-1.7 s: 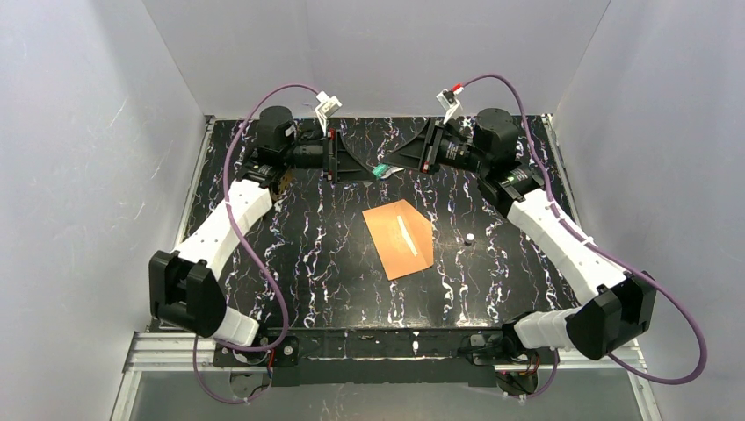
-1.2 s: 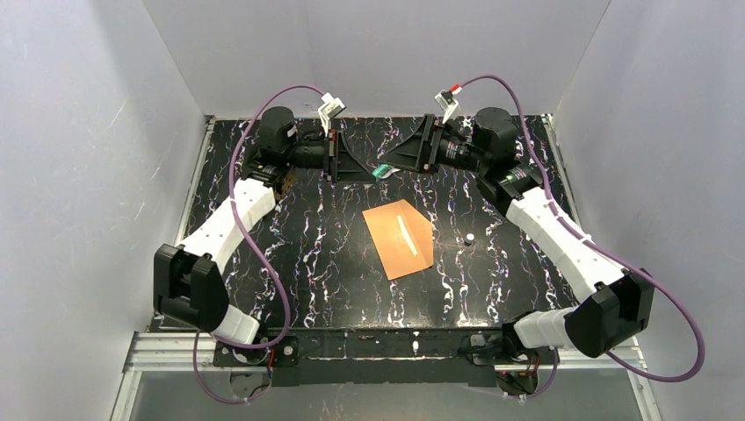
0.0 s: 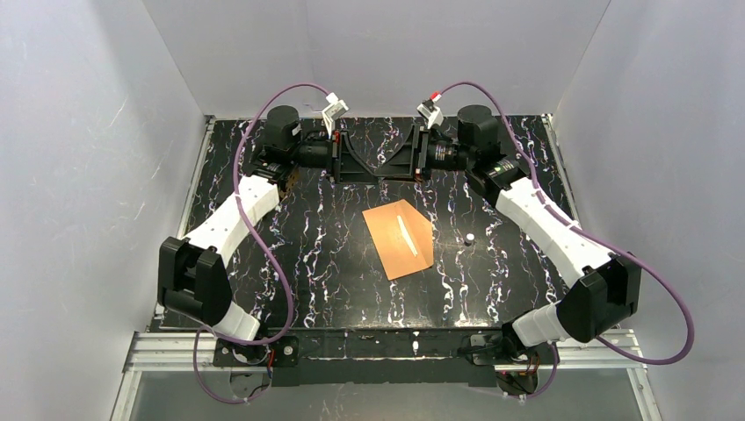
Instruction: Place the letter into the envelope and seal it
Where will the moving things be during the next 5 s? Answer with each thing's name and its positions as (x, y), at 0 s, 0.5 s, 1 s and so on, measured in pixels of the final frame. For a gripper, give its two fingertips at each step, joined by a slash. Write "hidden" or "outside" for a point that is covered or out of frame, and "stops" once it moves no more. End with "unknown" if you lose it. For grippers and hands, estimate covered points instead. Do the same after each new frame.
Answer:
green and white glue stick: (380, 178) (380, 176) (383, 180) (399, 199) (414, 215) hidden hidden hidden hidden hidden hidden
robot's left gripper: (378, 178)/(378, 179) (377, 172)/(377, 175) (376, 171)/(376, 175) (303, 146)/(321, 144) (319, 188)/(333, 178) (377, 217)/(380, 215) (378, 219)/(381, 217) (376, 223)/(379, 221) (377, 223)/(378, 222) (381, 220)/(382, 219) (383, 220)/(383, 220)
robot's right gripper: (374, 172)/(378, 175) (376, 169)/(378, 171) (377, 170)/(379, 171) (405, 195)/(410, 195) (403, 222)/(409, 221) (407, 232)/(413, 231) (400, 233)/(406, 232) (398, 234)/(404, 232) (397, 231)/(402, 230) (398, 246)/(404, 245) (393, 237)/(399, 236)

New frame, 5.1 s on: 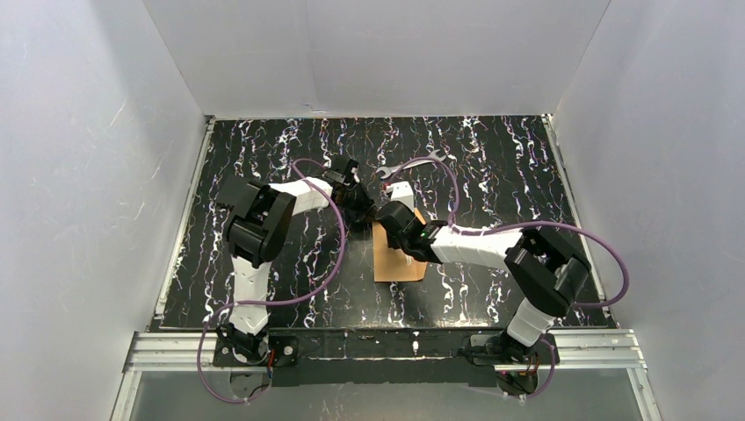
green and white glue stick: hidden hidden hidden hidden (416, 219) (393, 200) (383, 191) (378, 197) (373, 215) (358, 245) (343, 257)
robot's left gripper: (383, 220)/(384, 219) (384, 220)/(385, 219) (384, 220)/(385, 219) (385, 218)/(386, 218) (379, 215)/(388, 209) (352, 186)/(379, 181) (345, 180)/(370, 185) (360, 184)/(376, 196) (350, 190)/(366, 199) (312, 219)/(339, 215) (294, 241)/(323, 230)
robot's right gripper: (393, 234)/(399, 233) (396, 242)/(402, 240) (394, 244)/(399, 241) (398, 235)/(404, 233) (413, 215)/(418, 215) (394, 196)/(398, 197) (386, 187)/(389, 189) (374, 188)/(377, 190) (369, 205)/(372, 207) (361, 240)/(365, 242) (341, 254)/(344, 258)

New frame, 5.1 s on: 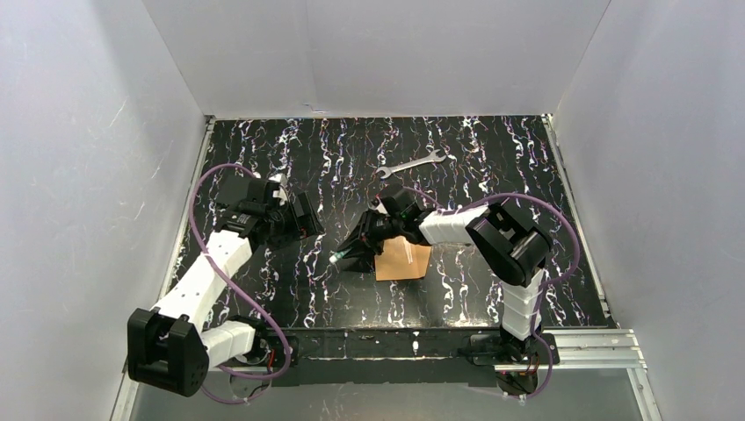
robot's left gripper: (295, 241)/(323, 230) (315, 251)/(329, 244) (326, 245)/(339, 239) (323, 236)/(340, 229) (326, 217)/(340, 211) (379, 225)/(383, 224) (380, 252)/(383, 252) stops
robot's right gripper: (339, 250)/(342, 254) (343, 257)/(349, 262) (344, 253)/(356, 262) (392, 218)/(410, 224) (451, 230)/(457, 232) (438, 245)/(440, 246) (425, 244)/(427, 245) (404, 236)/(409, 237) (391, 233)/(394, 233) (389, 240)/(397, 239) (396, 241)/(396, 241)

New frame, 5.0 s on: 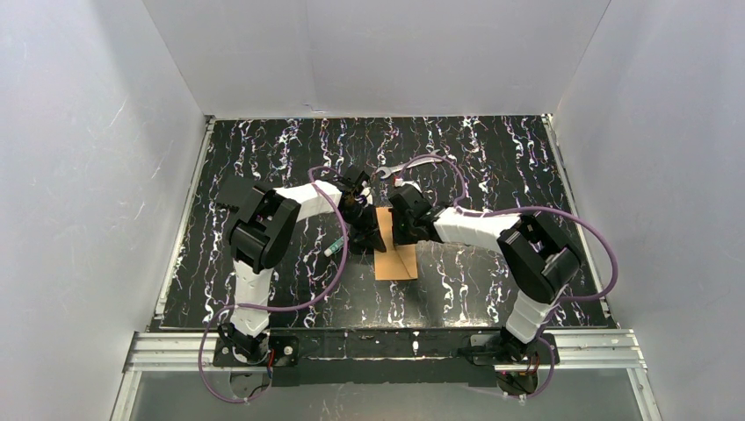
robot's left gripper: (384, 250)/(385, 250) (384, 249)/(385, 249) (387, 243)/(388, 243) (387, 256)/(390, 254) (386, 273)/(388, 272) stops
robot's right gripper: (396, 241)/(396, 241) (397, 245)/(397, 245) (401, 256)/(401, 256) (401, 257)/(401, 257) (400, 255)/(401, 255) (394, 258)/(399, 256) (393, 258)/(398, 256) (412, 241)/(417, 240) (405, 251)/(410, 249) (400, 254)/(403, 253) (401, 245)/(404, 244)

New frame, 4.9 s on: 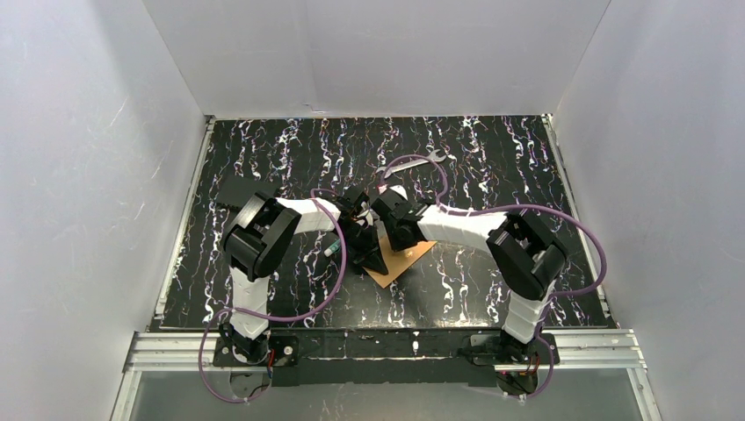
green and white glue stick: (336, 245) (336, 245) (336, 245) (336, 245) (336, 245) hidden (385, 191) (390, 190) (388, 189) stops
robot's left gripper: (386, 274)/(387, 273) (385, 265)/(392, 262) (342, 216)/(369, 219) (325, 234)/(345, 240) (328, 248)/(336, 251) (338, 246)/(343, 248) (385, 194)/(387, 197) stops
robot's right gripper: (400, 246)/(403, 245) (409, 222)/(414, 221) (413, 227)/(427, 228) (415, 232)/(429, 234) (416, 232)/(428, 234) (410, 229)/(426, 231) (386, 174)/(405, 177) (382, 155)/(398, 156) (381, 171)/(391, 169) stops

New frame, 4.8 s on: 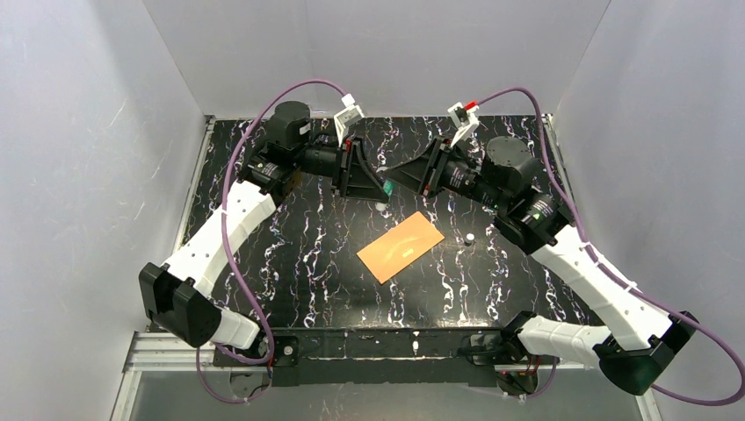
green and white glue stick: (385, 193) (383, 191) (382, 188) (388, 180) (385, 181) (379, 184) (373, 188) (371, 188) (371, 187) (374, 191) (376, 197)
robot's left gripper: (390, 194)/(389, 197) (388, 192)/(389, 194) (384, 193)/(384, 196) (388, 177)/(392, 180) (390, 178)/(394, 178) (386, 186)/(388, 187) (372, 193)/(374, 196) (370, 195)/(372, 198) (370, 193)/(373, 196) (377, 194)/(379, 196) (380, 210)/(379, 212)
robot's right gripper: (385, 170)/(389, 170) (380, 169)/(384, 169) (372, 168)/(375, 165) (390, 155)/(395, 156) (388, 154)/(391, 156) (388, 157)/(402, 165) (376, 168)/(393, 178) (370, 173)/(381, 180) (371, 177)/(378, 182) (377, 177)/(380, 177) (375, 189)/(376, 187)

